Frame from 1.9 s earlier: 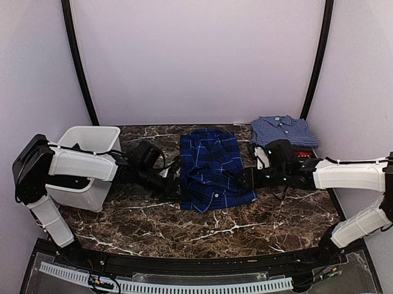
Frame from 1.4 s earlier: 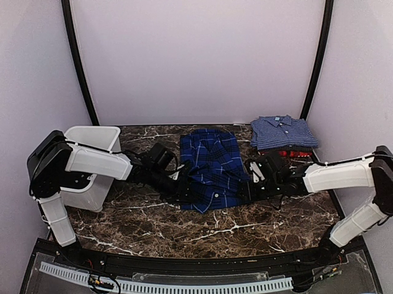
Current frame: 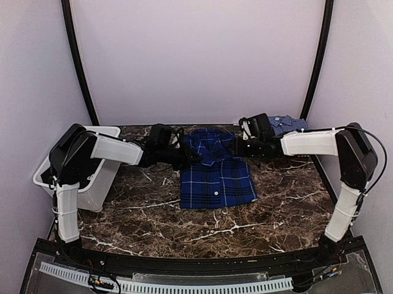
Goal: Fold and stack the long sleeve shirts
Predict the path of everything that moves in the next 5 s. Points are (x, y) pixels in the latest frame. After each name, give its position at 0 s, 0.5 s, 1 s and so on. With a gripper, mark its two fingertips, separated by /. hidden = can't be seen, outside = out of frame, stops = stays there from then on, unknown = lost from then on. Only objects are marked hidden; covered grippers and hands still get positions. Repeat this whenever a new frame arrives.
blue plaid shirt: (216, 172) (215, 172) (215, 171) (215, 171) (215, 171) (215, 171) (214, 171) (211, 170) (207, 171) (202, 179) (200, 184)
robot's left gripper: (200, 160)/(201, 159) (198, 159)/(199, 158) (196, 160)/(198, 158) (192, 160)/(199, 153) (182, 165)/(190, 159) (193, 163)/(199, 158) (186, 172)/(191, 167) (183, 171)/(188, 166) (182, 171)/(188, 167) (172, 183)/(178, 179) (171, 173)/(178, 169)
robot's right gripper: (228, 149)/(240, 150) (230, 157)/(234, 157) (208, 163)/(214, 162) (213, 156)/(220, 156) (213, 147)/(219, 147) (203, 162)/(207, 162) (209, 153)/(215, 153) (234, 172)/(239, 172) (233, 198)/(237, 197) (228, 214)/(233, 213) (235, 186)/(244, 188)

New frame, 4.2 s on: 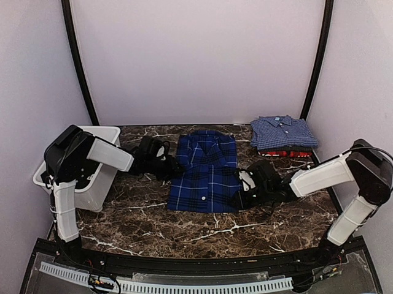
blue plaid shirt: (204, 173) (200, 184) stops
robot's left gripper: (179, 175)/(185, 171) (169, 181)/(176, 177) (171, 172)/(178, 168) (171, 173)/(179, 170) (174, 175)/(181, 171) (174, 175)/(182, 172) (164, 181)/(171, 178) (157, 205)/(164, 203) (153, 214)/(160, 213) (151, 219)/(157, 218) (151, 219)/(157, 218)
robot's right gripper: (229, 204)/(233, 203) (231, 197)/(241, 196) (232, 188)/(239, 191) (225, 177)/(228, 178) (227, 175)/(229, 176) (231, 171)/(237, 171) (230, 172)/(231, 172) (228, 186)/(230, 186) (228, 183)/(234, 182) (233, 217)/(237, 217) (235, 220)/(240, 220)

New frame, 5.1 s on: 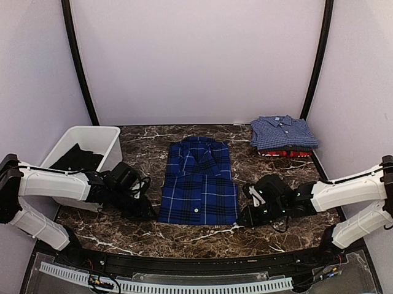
blue plaid shirt: (200, 184) (200, 184) (200, 184) (200, 184) (200, 184) (200, 184) (200, 184) (199, 186) (198, 184) (196, 174) (198, 174)
robot's left gripper: (151, 219)/(157, 218) (154, 221)/(160, 220) (157, 223)/(163, 222) (158, 223)/(163, 222) (158, 223)/(163, 222) (158, 223)/(163, 222) (160, 224)/(161, 224) (160, 224)/(160, 223) (157, 223)/(157, 223) (169, 159)/(169, 159) (176, 166)/(176, 166)
robot's right gripper: (237, 222)/(242, 221) (236, 227)/(242, 227) (234, 226)/(239, 225) (237, 225)/(244, 225) (236, 224)/(241, 225) (235, 223)/(239, 224) (237, 224)/(237, 224) (237, 224)/(237, 224) (238, 218)/(238, 218) (226, 155)/(226, 155) (217, 163)/(217, 163)

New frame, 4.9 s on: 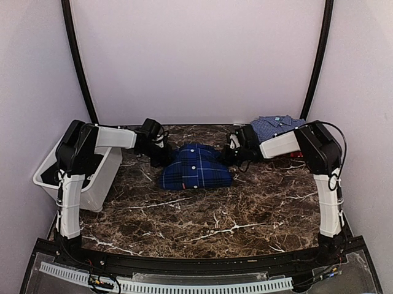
blue plaid shirt: (196, 170) (205, 203) (209, 199) (209, 183) (209, 181) stops
robot's left gripper: (176, 164)/(176, 164) (172, 195)/(173, 195) (173, 176)/(174, 176) (174, 165)/(177, 164) (168, 150)/(176, 147) (191, 165)/(197, 163) (199, 164)/(205, 163) (196, 156)/(203, 154) (175, 164)/(184, 162) (171, 175)/(179, 173) (172, 182)/(180, 179)
robot's right gripper: (216, 161)/(216, 161) (235, 195)/(235, 195) (241, 177)/(241, 177) (238, 162)/(239, 163) (236, 144)/(243, 146) (223, 163)/(228, 164) (227, 159)/(231, 160) (230, 147)/(238, 149) (230, 172)/(237, 173) (235, 185)/(241, 186) (237, 190)/(242, 190)

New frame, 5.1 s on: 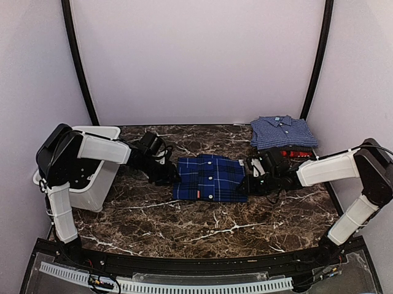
blue plaid shirt: (211, 179) (211, 179) (210, 180) (206, 181) (196, 182) (188, 181) (175, 172) (167, 165) (168, 166) (177, 171) (199, 189)
robot's left gripper: (173, 184)/(181, 181) (177, 185)/(182, 183) (181, 185)/(182, 185) (175, 182)/(176, 182) (164, 179)/(164, 179) (159, 177)/(159, 176) (163, 148)/(164, 148) (181, 146)/(181, 145) (181, 147)/(181, 147) (205, 162)/(206, 161) (227, 172)/(241, 171)
robot's right gripper: (237, 190)/(242, 190) (236, 189)/(243, 190) (237, 183)/(245, 184) (240, 181)/(249, 182) (232, 181)/(239, 182) (222, 187)/(224, 187) (192, 188)/(193, 188) (157, 185)/(159, 186) (172, 179)/(176, 182) (215, 141)/(228, 148) (254, 140)/(274, 147)

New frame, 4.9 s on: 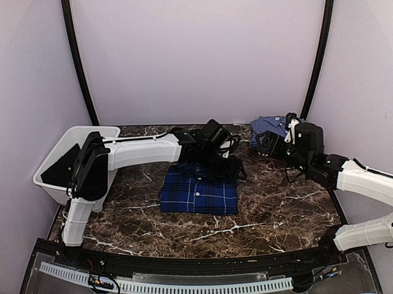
blue plaid shirt: (199, 189) (199, 189) (199, 189) (199, 189) (199, 194) (193, 200) (192, 201) (192, 201) (191, 201) (178, 201) (167, 204)
robot's left gripper: (231, 178)/(245, 177) (175, 165)/(188, 161) (152, 189)/(160, 187) (157, 195)/(164, 193) (171, 202)/(171, 202) (159, 214)/(161, 214) (149, 212)/(155, 211) (164, 186)/(173, 184) (188, 195)/(195, 194) (167, 196)/(173, 195) (165, 195)/(172, 195)
robot's right gripper: (256, 137)/(276, 144) (241, 166)/(261, 170) (227, 193)/(243, 194) (228, 206)/(240, 206) (234, 214)/(234, 214) (229, 219)/(229, 219) (228, 212)/(241, 213) (242, 182)/(258, 184) (242, 177)/(259, 178) (244, 164)/(262, 167) (251, 151)/(267, 154)

